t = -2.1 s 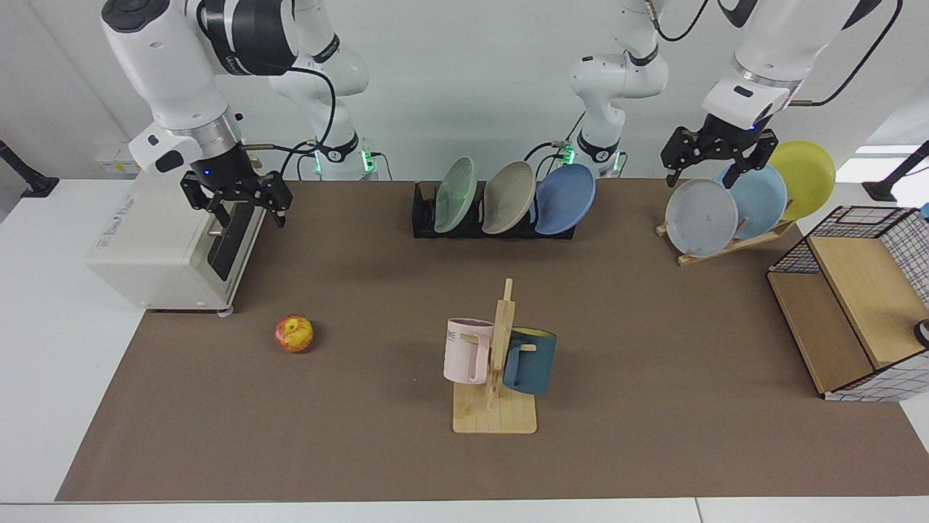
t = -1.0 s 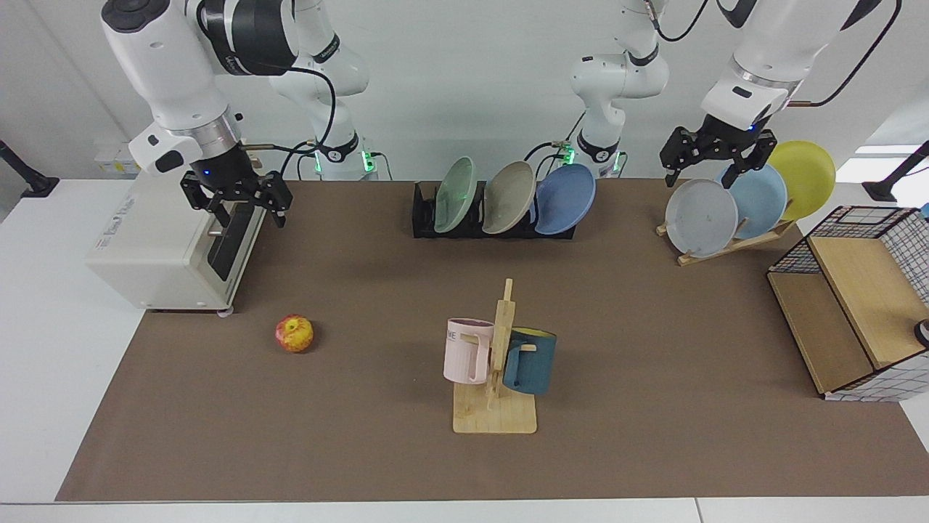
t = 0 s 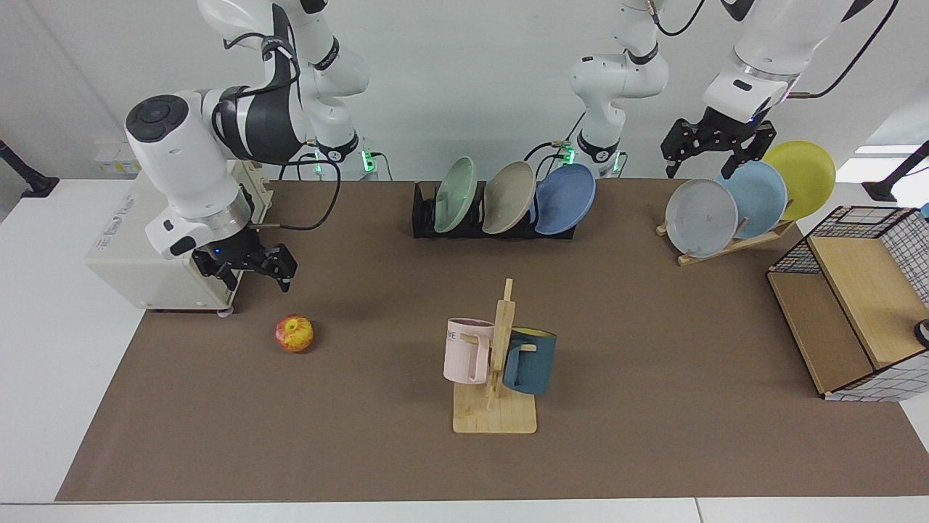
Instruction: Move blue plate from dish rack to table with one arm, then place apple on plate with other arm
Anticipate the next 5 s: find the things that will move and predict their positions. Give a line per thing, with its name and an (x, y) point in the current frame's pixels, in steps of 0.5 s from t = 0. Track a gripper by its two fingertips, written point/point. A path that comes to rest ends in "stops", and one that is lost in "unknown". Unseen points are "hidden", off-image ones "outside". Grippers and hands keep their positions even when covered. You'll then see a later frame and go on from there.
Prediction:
red-yellow apple: (295, 334) (295, 334) (295, 334) (295, 334) (295, 334) (293, 335) (285, 320) (275, 289) (268, 259) (266, 247) (266, 247)
blue plate: (563, 199) (563, 199) (563, 199) (563, 199) (563, 199) (563, 199) (560, 197) (560, 195) (576, 196) (584, 228) (573, 267)
left gripper: (231, 288)/(286, 291) (250, 320)/(302, 321) (263, 335)/(311, 336) (266, 337)/(313, 339) (271, 341)/(315, 343) (272, 341)/(314, 344) (267, 326)/(308, 329) (256, 295)/(300, 298) (247, 265)/(294, 267) (244, 253)/(292, 254) (244, 253)/(292, 254)
right gripper: (669, 176)/(726, 177) (631, 177)/(683, 181) (594, 189)/(641, 195) (586, 191)/(629, 197) (575, 190)/(613, 195) (577, 191)/(600, 195) (579, 187)/(591, 190) (582, 185)/(591, 187) (608, 185)/(616, 187) (623, 215)/(629, 220) (613, 254)/(616, 262)

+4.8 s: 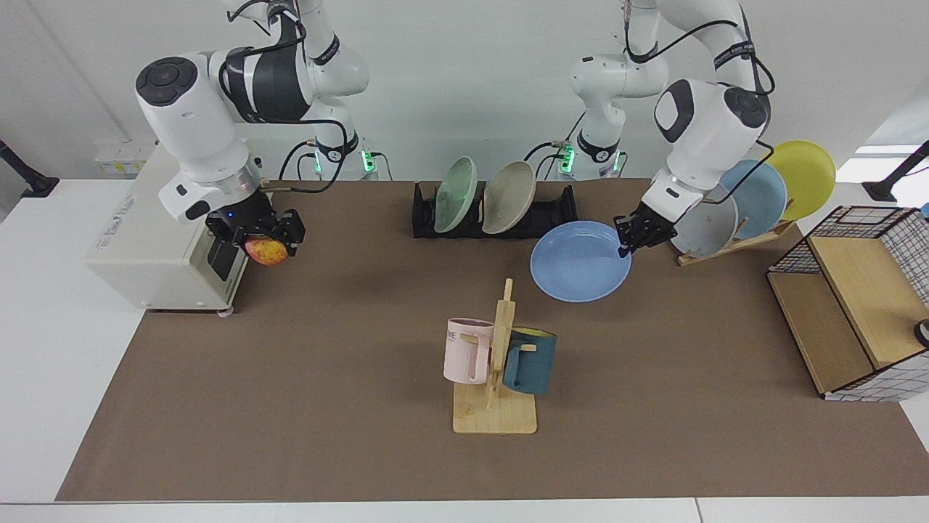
red-yellow apple: (266, 247) (266, 247) (270, 247) (294, 245) (324, 239) (374, 228) (436, 219) (484, 222) (500, 243) (502, 265) (501, 274)
blue plate: (581, 261) (561, 277) (525, 296) (507, 292) stops
left gripper: (244, 253)/(292, 254) (244, 253)/(292, 254) (247, 253)/(297, 254) (272, 252)/(320, 252) (303, 248)/(348, 244) (355, 237)/(398, 232) (417, 228)/(457, 222) (466, 231)/(504, 226) (483, 251)/(520, 248) (485, 273)/(521, 271) (485, 281)/(520, 280)
right gripper: (620, 247)/(623, 256) (601, 264)/(603, 273) (561, 285)/(563, 293) (542, 280)/(548, 288) (545, 275)/(573, 282) (597, 241)/(644, 247) (625, 216)/(678, 221) (642, 200)/(698, 204) (644, 198)/(701, 202) stops

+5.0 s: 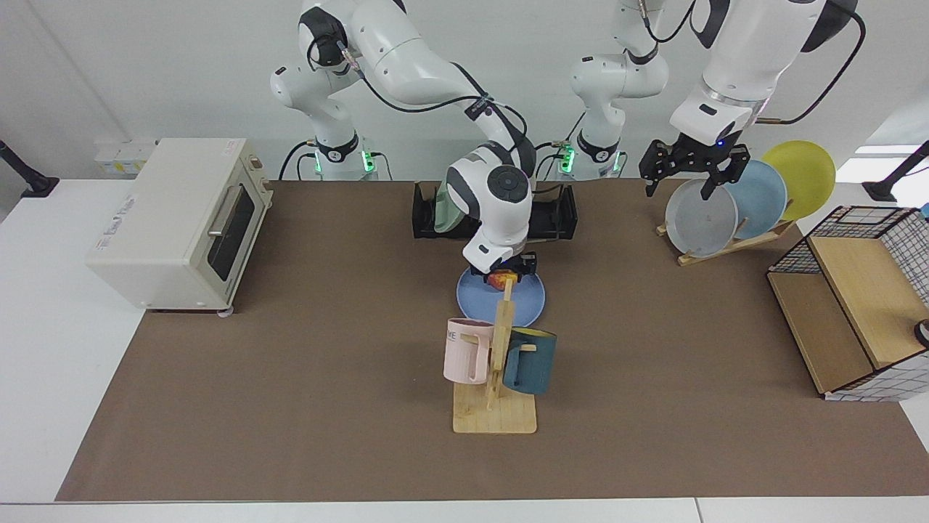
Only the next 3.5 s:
left gripper: (485, 282)/(520, 280) (478, 280)/(519, 278) (450, 263)/(500, 261) (377, 268)/(430, 261) (303, 258)/(358, 248) (246, 227)/(305, 217) (224, 217)/(283, 210) (224, 215)/(283, 208)

